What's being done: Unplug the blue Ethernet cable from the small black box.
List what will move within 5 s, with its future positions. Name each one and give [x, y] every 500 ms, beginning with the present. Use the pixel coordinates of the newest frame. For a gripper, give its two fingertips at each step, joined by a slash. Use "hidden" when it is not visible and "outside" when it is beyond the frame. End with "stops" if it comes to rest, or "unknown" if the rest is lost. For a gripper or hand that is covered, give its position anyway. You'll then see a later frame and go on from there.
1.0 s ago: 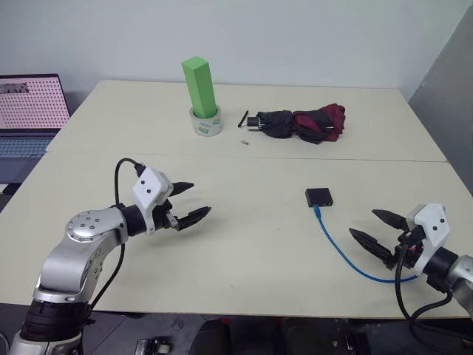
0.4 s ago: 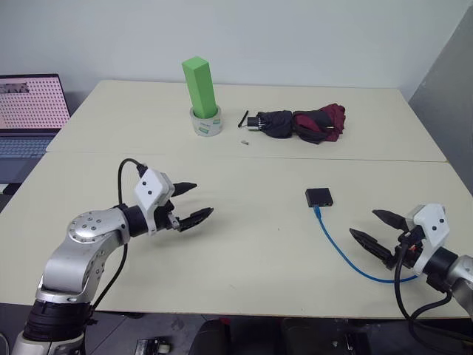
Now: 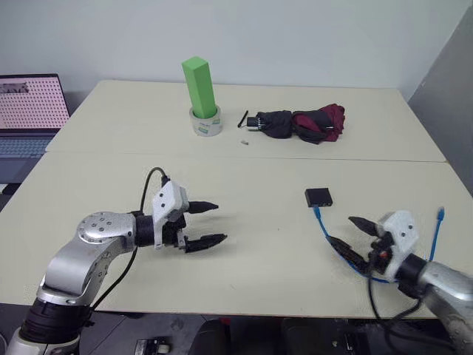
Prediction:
small black box: [319, 197] [319, 197] [317, 195] [291, 199] [265, 203] [243, 206] [242, 210] [243, 215] [245, 214] [244, 217] [243, 223]
blue Ethernet cable: [383, 253] [383, 253] [383, 253] [373, 242] [363, 231] [355, 223] [353, 227] [353, 231] [354, 231] [353, 231] [353, 234]
left gripper: [219, 206]/[228, 236] [236, 214]/[239, 248] [234, 212]/[239, 245] [238, 210]/[242, 232] [243, 207]/[246, 219] [246, 205]/[247, 209] [247, 208]/[247, 213] [249, 214]/[248, 219] [251, 216]/[250, 220] [251, 217]/[249, 221] [250, 223]/[248, 227]
right gripper: [348, 217]/[325, 236] [325, 214]/[300, 221] [321, 211]/[316, 212] [301, 209]/[298, 212] [281, 207]/[280, 212] [264, 205]/[265, 213] [267, 203]/[266, 222] [269, 201]/[265, 232] [259, 211]/[254, 233] [259, 221]/[257, 228] [259, 226]/[256, 234]

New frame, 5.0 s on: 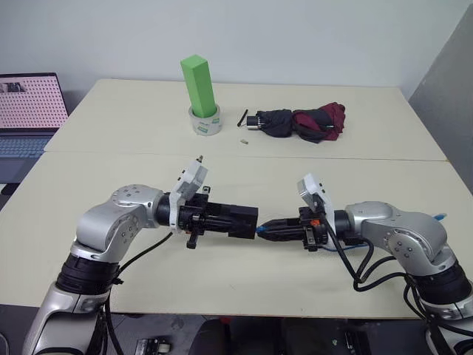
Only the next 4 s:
small black box: [243, 223] [246, 231] [244, 226] [244, 226] [243, 229] [237, 237] [234, 235] [219, 177] [191, 172]
blue Ethernet cable: [353, 234] [353, 239] [353, 236] [353, 235] [353, 236] [359, 234] [375, 216] stops
left gripper: [250, 223]/[248, 227] [249, 233]/[250, 237] [248, 228]/[248, 232] [248, 228]/[248, 233] [247, 231]/[247, 236] [242, 237]/[241, 243] [238, 234]/[238, 240] [222, 174]/[227, 179] [193, 167]/[198, 172]
right gripper: [259, 226]/[256, 234] [263, 231]/[261, 241] [261, 224]/[260, 243] [260, 225]/[257, 238] [262, 229]/[260, 236] [278, 222]/[276, 228] [313, 183]/[309, 186] [300, 176]/[285, 202] [282, 177]/[268, 204]

